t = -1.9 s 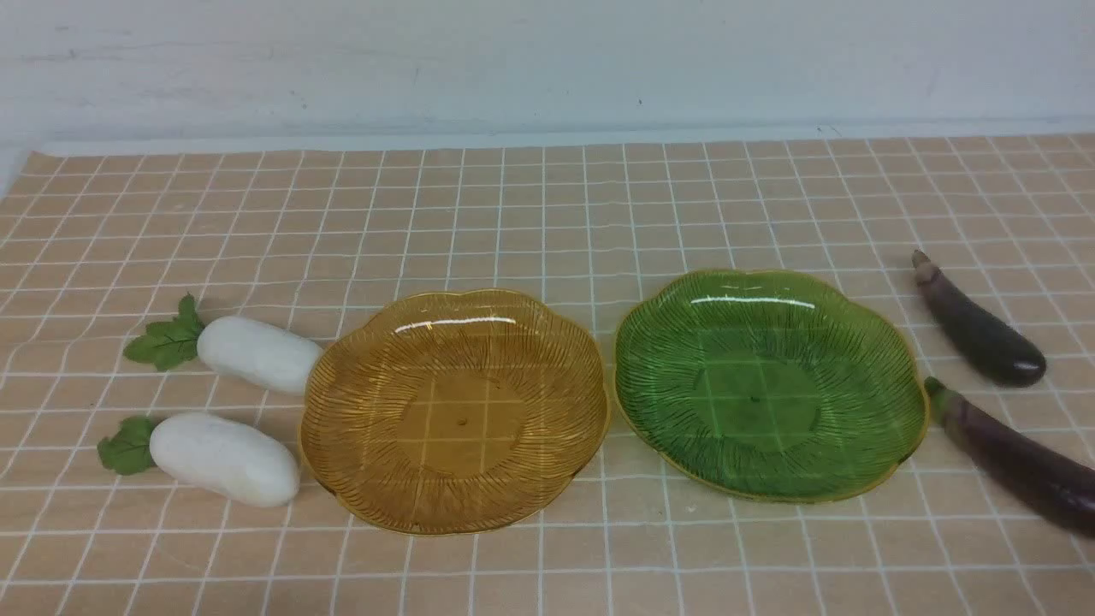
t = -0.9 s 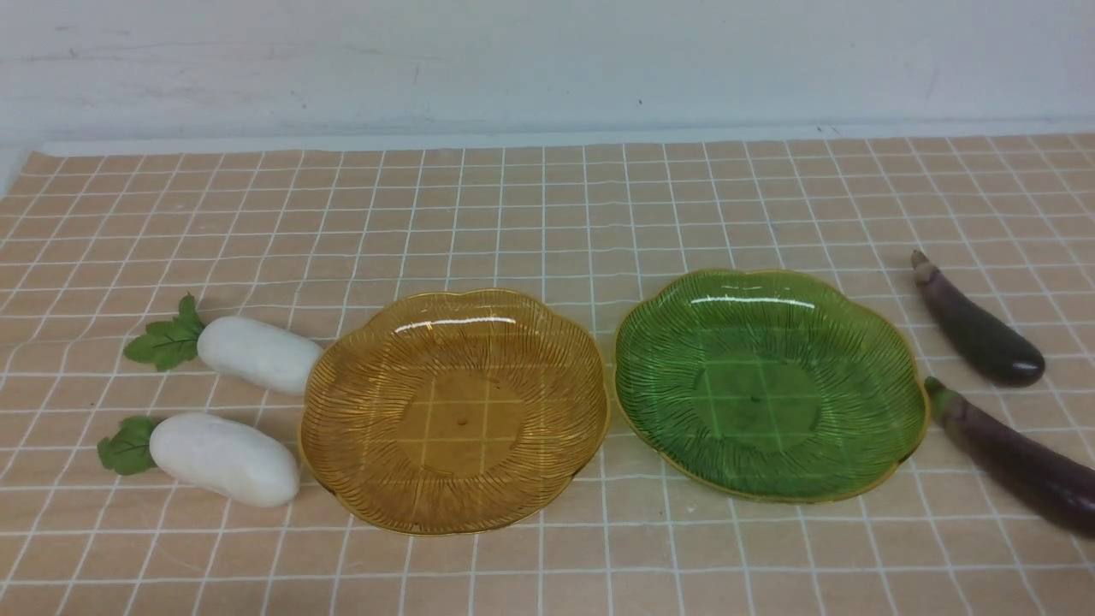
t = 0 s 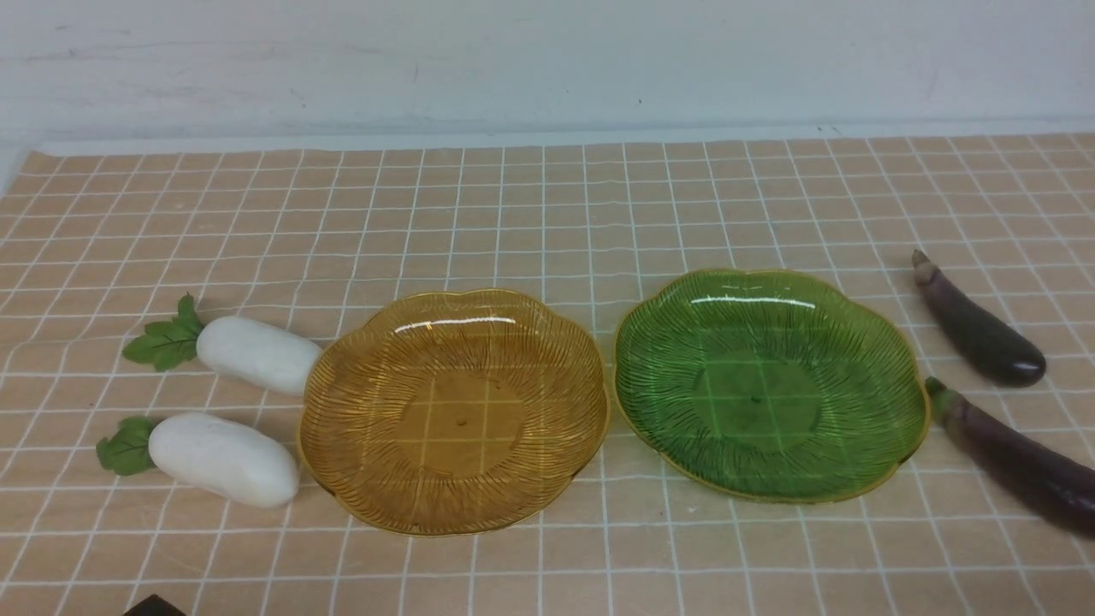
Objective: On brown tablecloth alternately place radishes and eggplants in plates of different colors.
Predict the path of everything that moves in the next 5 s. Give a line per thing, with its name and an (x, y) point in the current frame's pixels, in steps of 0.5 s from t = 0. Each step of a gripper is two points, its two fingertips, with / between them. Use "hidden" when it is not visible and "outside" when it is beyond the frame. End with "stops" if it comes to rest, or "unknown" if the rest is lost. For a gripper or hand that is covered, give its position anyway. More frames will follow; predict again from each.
long purple eggplant: (1030, 467) (1030, 467) (1030, 467) (996, 399) (963, 330) (835, 339) (751, 369) stops
dark purple eggplant: (982, 330) (982, 330) (982, 330) (982, 330) (982, 330) (982, 330) (982, 330) (982, 330) (923, 341) (825, 358) (833, 388)
right gripper: outside outside (1040, 447)/(1093, 469) (986, 402)/(1048, 412) (932, 357)/(1001, 355) (821, 355)/(904, 358) (890, 329)/(967, 330) (962, 335)/(1031, 328) (893, 364)/(961, 358) (792, 376)/(857, 375) (799, 359)/(898, 356)

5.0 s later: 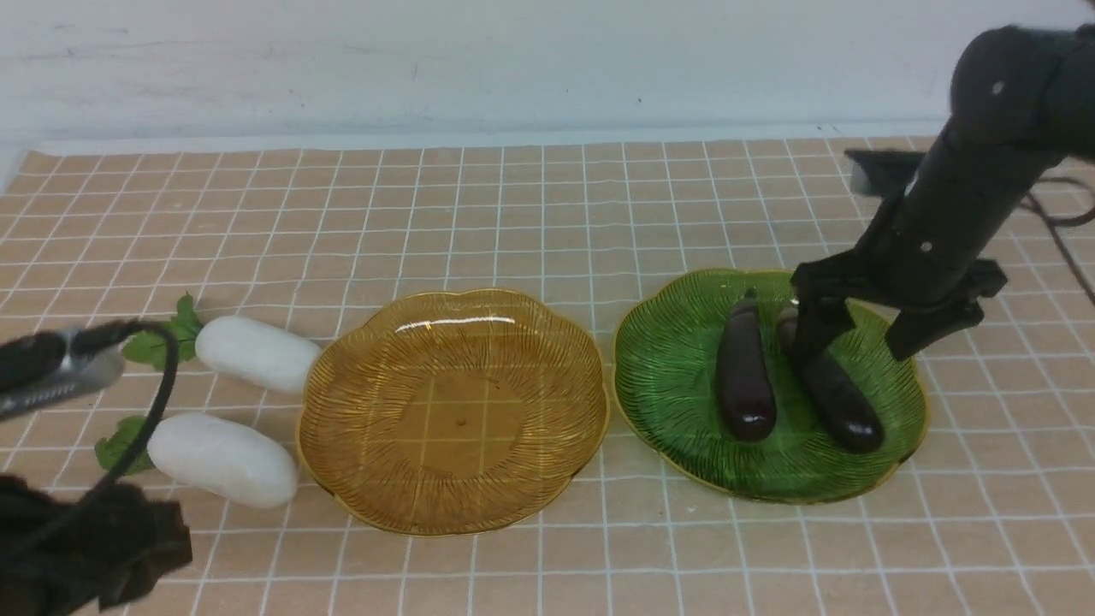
white radish with green leaves: (207, 457) (211, 452) (218, 437) (286, 404) (392, 364) (412, 410) (397, 425) stops
white radish with green leaves: (236, 351) (236, 351) (236, 351) (236, 351) (236, 351) (236, 351) (236, 349) (264, 341) (393, 333) (460, 368) (477, 403)
left gripper: (34, 614)/(137, 592) (142, 529)/(230, 466) (201, 488)/(274, 419) (261, 457)/(336, 412) (342, 411)/(431, 397) (261, 352)/(373, 324) (185, 365)/(271, 302) (242, 389)/(312, 341) (356, 369)/(438, 352) (411, 397)/(503, 392) (423, 397)/(501, 391)
right gripper: (799, 359)/(898, 356) (880, 387)/(940, 386) (912, 399)/(956, 399) (912, 399)/(956, 399) (912, 399)/(956, 399) (911, 399)/(955, 399) (909, 399)/(953, 398) (904, 398)/(948, 397) (905, 396)/(949, 394) (992, 349)/(1027, 351) outside

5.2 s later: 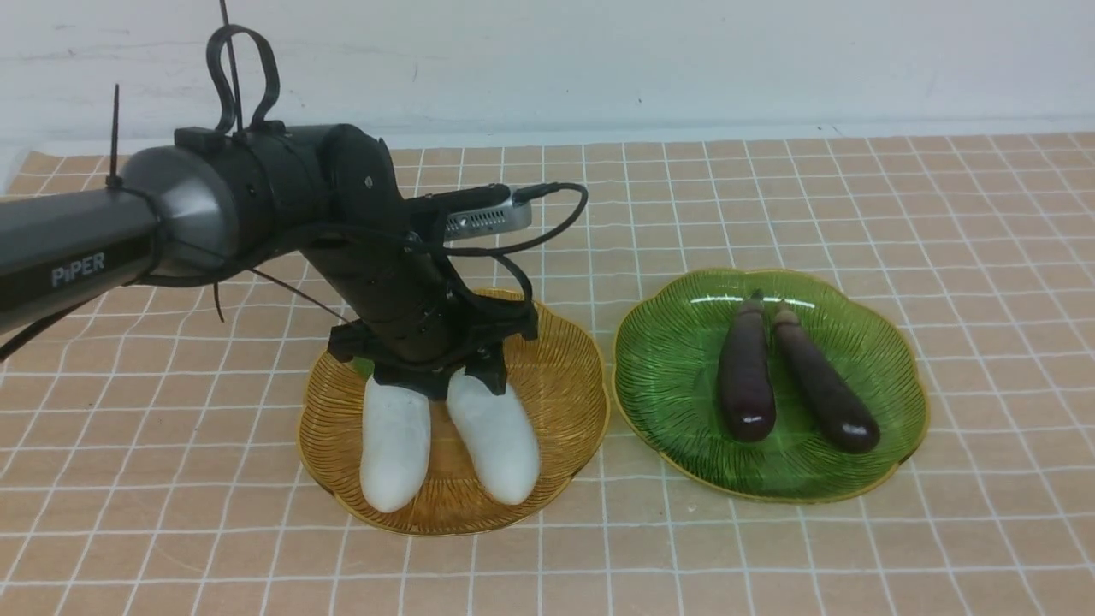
white radish with green leaves: (484, 418) (466, 422) stops
left gripper: (428, 397)/(500, 390) (408, 347)/(461, 350) (386, 308)/(425, 315) (304, 262)/(342, 271) (57, 225)/(76, 226) outside outside outside outside outside outside

